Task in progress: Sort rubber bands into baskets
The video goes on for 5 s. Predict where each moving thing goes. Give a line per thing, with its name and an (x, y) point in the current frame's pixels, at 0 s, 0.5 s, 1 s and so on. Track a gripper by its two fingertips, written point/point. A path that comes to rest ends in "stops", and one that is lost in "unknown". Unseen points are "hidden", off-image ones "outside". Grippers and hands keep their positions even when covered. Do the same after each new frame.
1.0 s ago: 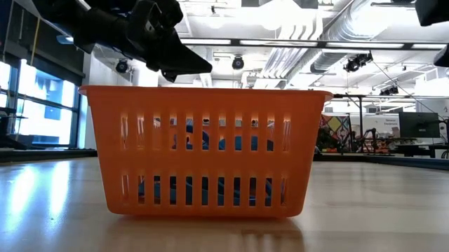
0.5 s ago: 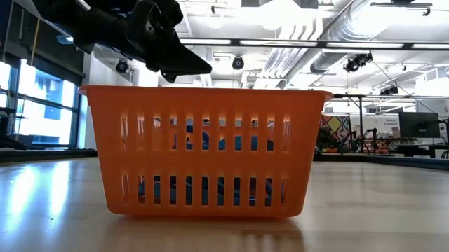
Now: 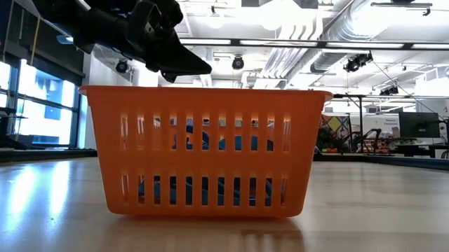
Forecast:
blue rubber band: hidden hidden hidden (435, 41) (292, 15) (200, 46) (202, 108) (203, 169) stops
robot's left gripper: (211, 69)/(211, 69) (211, 69)/(211, 69) (211, 68)/(211, 68) (197, 72)/(197, 72) (199, 58)/(199, 58) (199, 60)/(199, 60) (199, 60)/(199, 60) (199, 56)/(199, 56) (200, 55)/(200, 55) (192, 46)/(192, 46) (173, 45)/(173, 45)
robot's right gripper: outside outside outside (444, 69)/(444, 69) (283, 17)/(283, 17) (206, 55)/(206, 55) (205, 56)/(204, 61) (229, 65)/(227, 72) (206, 80)/(206, 80) (251, 49)/(251, 49) (274, 70)/(274, 70)

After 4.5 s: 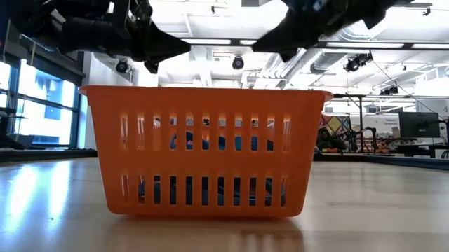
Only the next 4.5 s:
robot's left gripper: (192, 46)/(192, 46) (173, 45)/(173, 45) (159, 40)/(159, 40) (146, 60)/(146, 60) (125, 73)/(125, 73) (122, 72)/(122, 71) (122, 75)/(122, 75) stops
robot's right gripper: (251, 49)/(251, 49) (274, 70)/(274, 70) (310, 73)/(310, 73) (332, 80)/(332, 80) (342, 75)/(342, 75) (341, 80)/(341, 80) stops

